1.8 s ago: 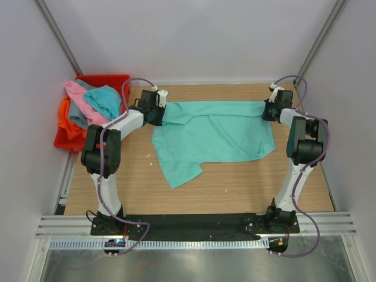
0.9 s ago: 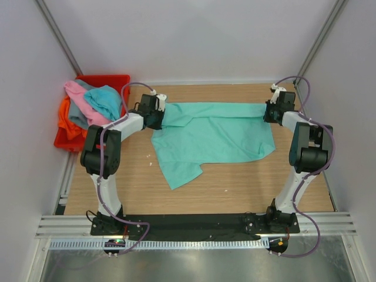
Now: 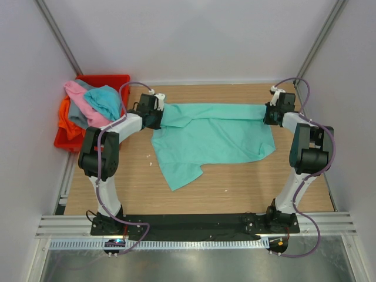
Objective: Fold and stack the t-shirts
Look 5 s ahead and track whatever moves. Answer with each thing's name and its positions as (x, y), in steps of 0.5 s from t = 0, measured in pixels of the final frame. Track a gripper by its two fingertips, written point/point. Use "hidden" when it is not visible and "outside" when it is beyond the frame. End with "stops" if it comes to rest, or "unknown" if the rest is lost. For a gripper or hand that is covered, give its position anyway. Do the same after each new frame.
robot's left gripper: (159, 126)/(159, 126) (157, 126)/(159, 127) (143, 111)/(162, 117) (147, 131)/(163, 141) (152, 148)/(165, 160) (153, 150)/(166, 162) (154, 151)/(165, 162) (163, 170)/(169, 185) (162, 179)/(165, 195) (170, 173)/(174, 190) (171, 178)/(174, 194)
robot's right gripper: (265, 121)/(265, 121) (265, 123)/(265, 123) (268, 118)/(281, 118) (267, 137)/(281, 134) (265, 149)/(274, 147) (265, 147)/(271, 146) (268, 146)/(268, 146) (269, 141)/(269, 141) stops

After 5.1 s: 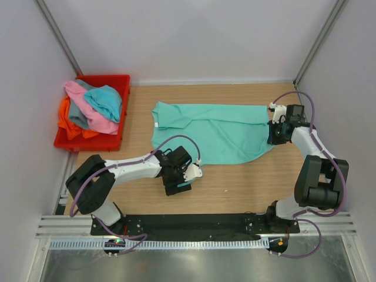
mint green t-shirt: (209, 139) (209, 139) (208, 135) (208, 131) (209, 131) (209, 128) stops
robot's left gripper: (171, 178)/(174, 194) (173, 183)/(173, 184) (169, 164)/(169, 164) (160, 146)/(160, 146) (163, 132)/(163, 132) (165, 117)/(166, 117) (153, 113)/(164, 127) (160, 107)/(173, 118) (170, 131)/(180, 137) (167, 135)/(177, 141) (158, 114)/(170, 120)
robot's right gripper: (269, 142)/(269, 142) (269, 142)/(269, 142) (271, 131)/(271, 131) (271, 126)/(271, 126) (267, 124)/(267, 124) (267, 113)/(267, 113) (261, 118)/(270, 119) (256, 117)/(264, 117) (253, 109)/(261, 110) (251, 116)/(258, 117) (252, 122)/(258, 122)

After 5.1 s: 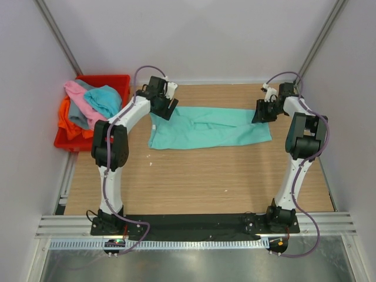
robot's left gripper: (158, 112)/(170, 118) (158, 119)/(165, 121) (161, 120)/(166, 122) (164, 122)/(165, 123) (163, 123)/(163, 123) (156, 111)/(160, 113) (175, 118)/(186, 124) (170, 126)/(180, 132) (158, 124)/(169, 129) (155, 121)/(166, 124) (161, 116)/(172, 120)
robot's right gripper: (252, 122)/(258, 122) (252, 124)/(258, 123) (252, 124)/(258, 124) (252, 124)/(258, 124) (254, 126)/(259, 126) (255, 125)/(261, 125) (259, 119)/(268, 118) (255, 131)/(263, 131) (255, 126)/(263, 127) (256, 126)/(264, 126) (262, 121)/(271, 121)

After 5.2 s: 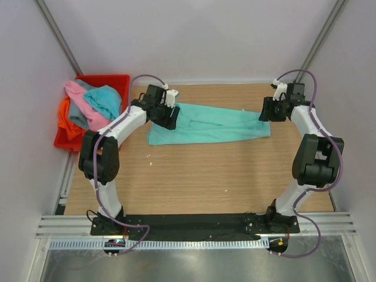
robot's left gripper: (165, 123)/(175, 128) (171, 137)/(179, 141) (174, 141)/(181, 145) (188, 133)/(195, 140) (216, 136)/(221, 145) (226, 143)/(230, 151) (223, 142)/(226, 149) (223, 144)/(226, 151) (224, 156)/(228, 163) (214, 150)/(217, 157) (171, 123)/(177, 129)
robot's right gripper: (259, 119)/(268, 119) (252, 130)/(259, 131) (256, 137)/(264, 138) (261, 126)/(269, 127) (260, 129)/(268, 129) (259, 130)/(267, 130) (259, 130)/(266, 130) (258, 127)/(265, 127) (258, 126)/(265, 126) (260, 126)/(267, 126) (261, 121)/(269, 121)

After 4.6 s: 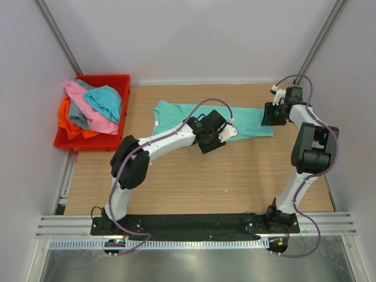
robot's left gripper: (204, 143)/(208, 150) (166, 118)/(173, 123) (157, 114)/(165, 118) (161, 115)/(168, 117) (163, 115)/(170, 117) (165, 117)/(170, 119) (167, 119)/(167, 119) (158, 107)/(159, 107) (156, 113)/(156, 113) (155, 111)/(155, 111) (157, 98)/(157, 98)
robot's right gripper: (262, 125)/(269, 125) (261, 121)/(268, 121) (260, 118)/(263, 118) (259, 122)/(259, 122) (259, 122)/(259, 122) (260, 124)/(260, 124) (259, 124)/(259, 124) (264, 117)/(264, 117) (266, 124)/(266, 124) (267, 130)/(267, 130) (270, 120)/(270, 120)

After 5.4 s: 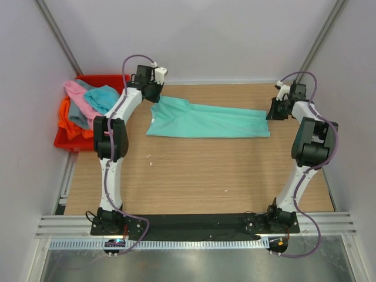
mint green t-shirt: (206, 120) (206, 121) (206, 122) (206, 122) (206, 122) (207, 118) (205, 123) (204, 125) (205, 126) (208, 129) (210, 132)
robot's left gripper: (159, 99)/(159, 99) (145, 104)/(160, 109) (158, 115)/(171, 121) (157, 126)/(169, 131) (157, 128)/(169, 133) (157, 117)/(169, 122) (156, 106)/(169, 112) (174, 95)/(189, 100) (209, 134)/(220, 141) (214, 137)/(225, 144) (189, 123)/(202, 130)
robot's right gripper: (267, 118)/(267, 118) (266, 116)/(274, 117) (257, 115)/(263, 116) (253, 124)/(259, 125) (253, 124)/(259, 126) (252, 129)/(258, 129) (241, 149)/(247, 148) (244, 128)/(251, 126) (250, 125)/(257, 125) (251, 134)/(256, 133) (254, 148)/(254, 148)

